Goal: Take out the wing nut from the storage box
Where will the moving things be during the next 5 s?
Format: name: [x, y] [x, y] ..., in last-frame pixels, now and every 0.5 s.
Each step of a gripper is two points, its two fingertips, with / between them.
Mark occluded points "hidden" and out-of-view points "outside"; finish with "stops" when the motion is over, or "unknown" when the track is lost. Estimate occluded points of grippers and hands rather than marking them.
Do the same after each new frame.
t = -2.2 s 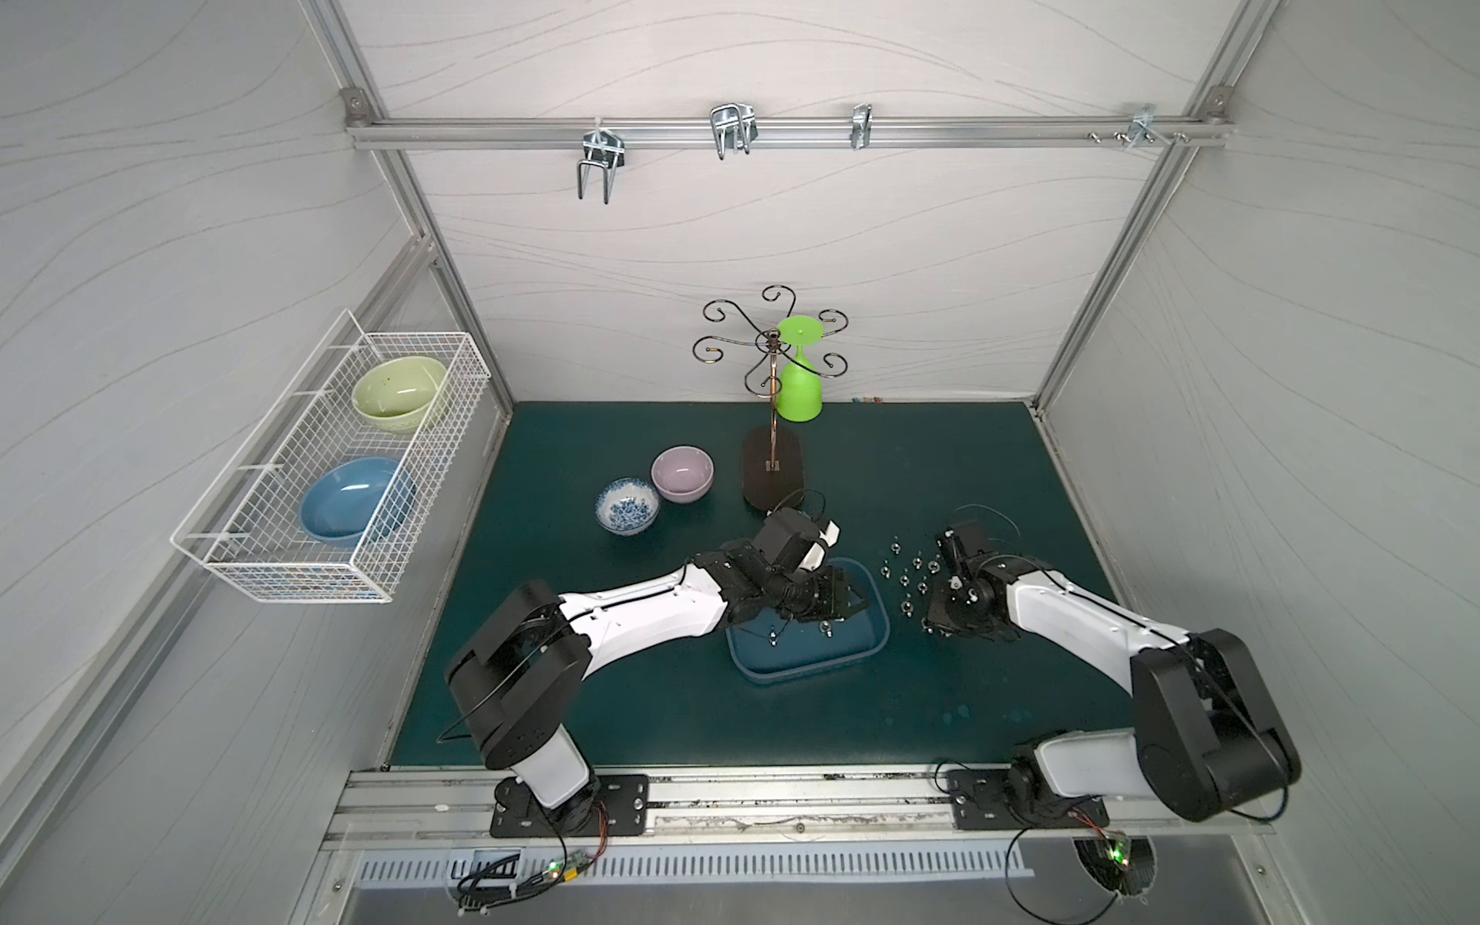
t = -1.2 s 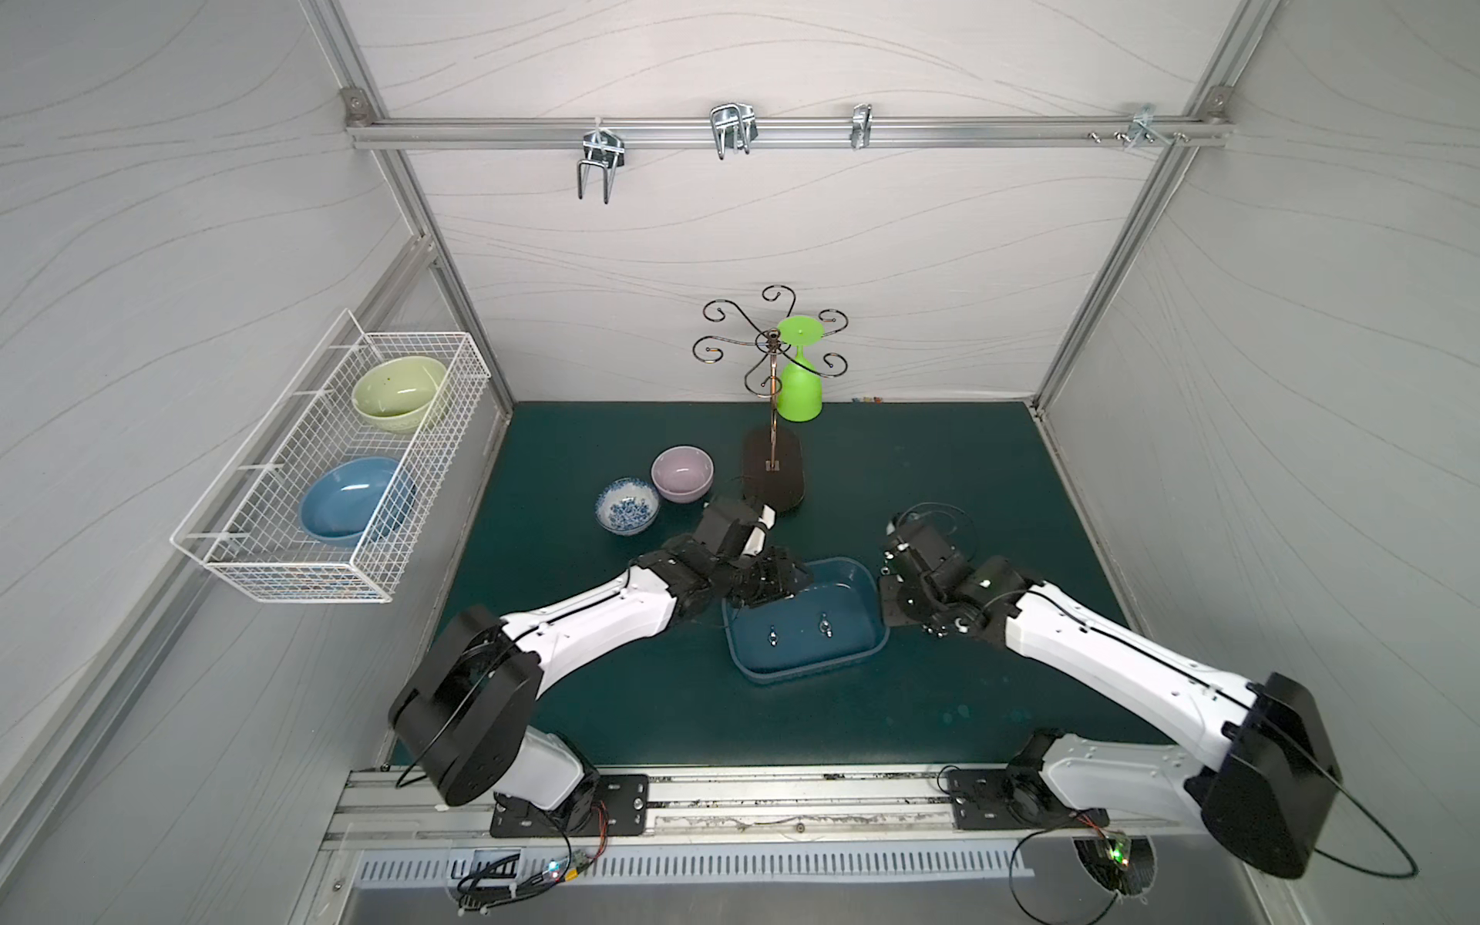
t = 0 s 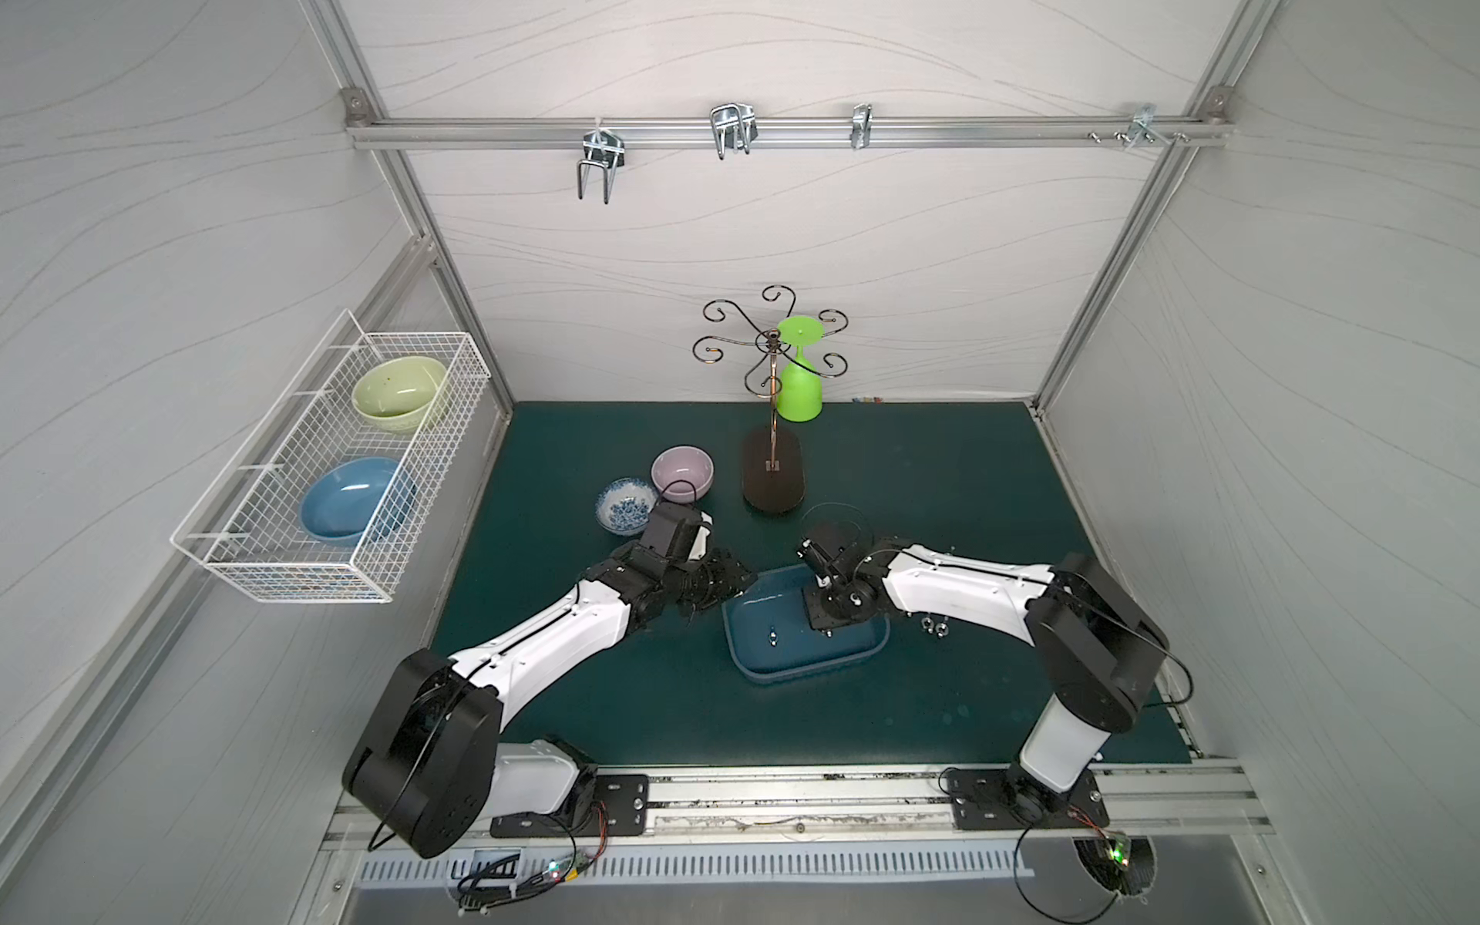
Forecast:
small metal wing nut: [826, 627] [826, 627] hidden hidden [902, 534] stops
left gripper: [752, 583]/[756, 573] [752, 583]/[756, 573] [752, 569]/[756, 557] [793, 549]/[797, 540] [815, 555]/[819, 546] [823, 559]/[828, 549] [823, 560]/[828, 550] [822, 560]/[826, 550] [789, 560]/[794, 549] [745, 560]/[747, 548] [718, 580]/[720, 569]
right gripper: [814, 629]/[832, 627] [816, 631]/[828, 629] [819, 597]/[828, 599] [872, 543]/[880, 548] [887, 532]/[897, 536] [897, 531]/[908, 535] [898, 534]/[913, 536] [899, 520]/[913, 524] [907, 514]/[919, 520] [892, 523]/[904, 528] [836, 579]/[848, 585]

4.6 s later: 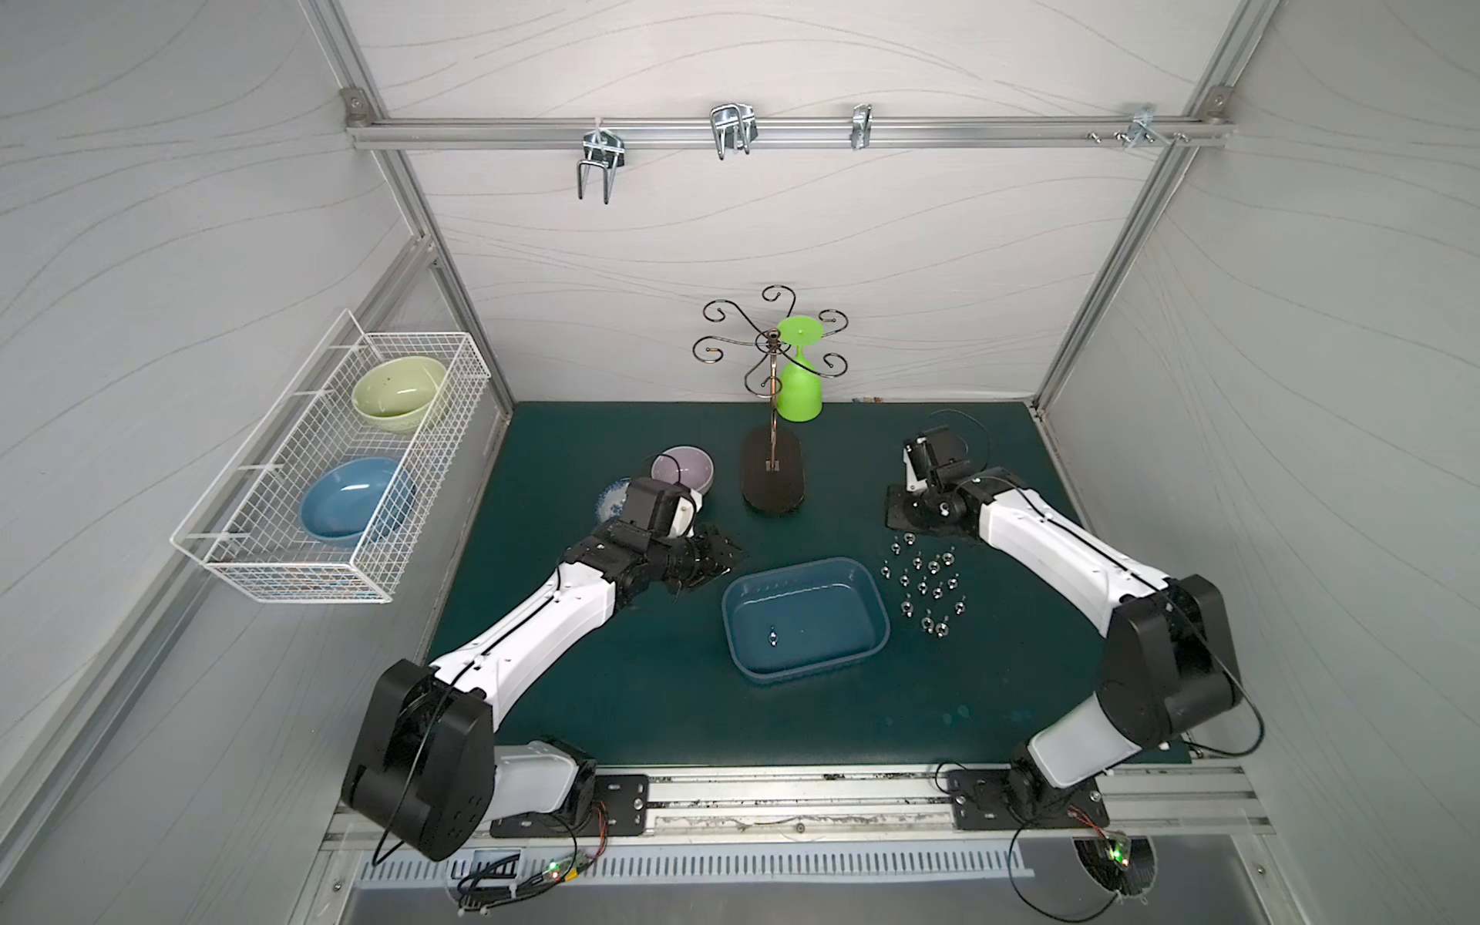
small metal wing nut: [772, 636] [772, 636] [772, 636] [772, 636] hidden hidden hidden hidden hidden [971, 592] [971, 592]
left gripper: [735, 560]/[738, 548] [714, 586]/[716, 574] [701, 601]/[703, 590] [701, 601]/[703, 590] [705, 600]/[708, 589] [715, 597]/[719, 586] [726, 594]/[731, 583] [782, 593]/[785, 583] [837, 592]/[840, 583] stops
right gripper: [888, 525]/[900, 530] [823, 593]/[835, 599] [775, 635]/[787, 641] [767, 638]/[778, 643] [765, 634]/[774, 638] [769, 622]/[778, 627] [772, 610]/[782, 615] [858, 597]/[866, 603] [943, 583]/[950, 590] [962, 584]/[970, 591] [960, 581]/[973, 594]

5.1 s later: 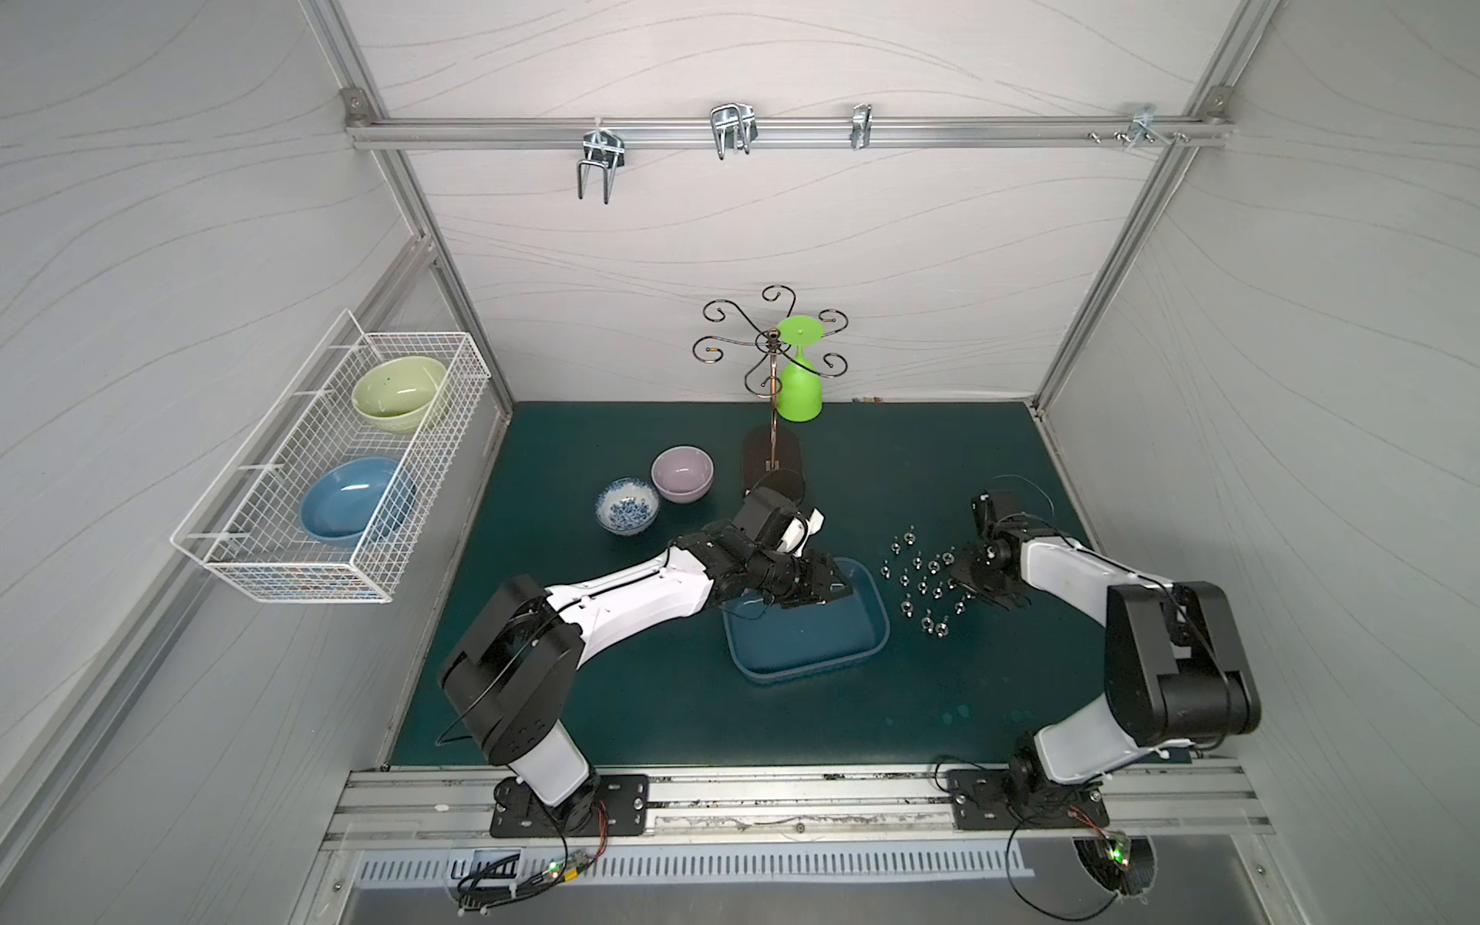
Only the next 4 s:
left gripper: [849, 592]/[851, 583] [839, 594]/[842, 585] [801, 585]/[803, 550] [739, 541]/[745, 496] [691, 543]/[698, 504] [646, 562]/[653, 527] [619, 573]/[625, 542] stops
right gripper: [960, 580]/[974, 594] [969, 550]/[980, 567] [956, 525]/[973, 542] [923, 459]/[937, 480] [917, 468]/[926, 495] [925, 504]/[931, 532] [935, 530]/[940, 561] [937, 530]/[942, 563] [927, 516]/[932, 550]

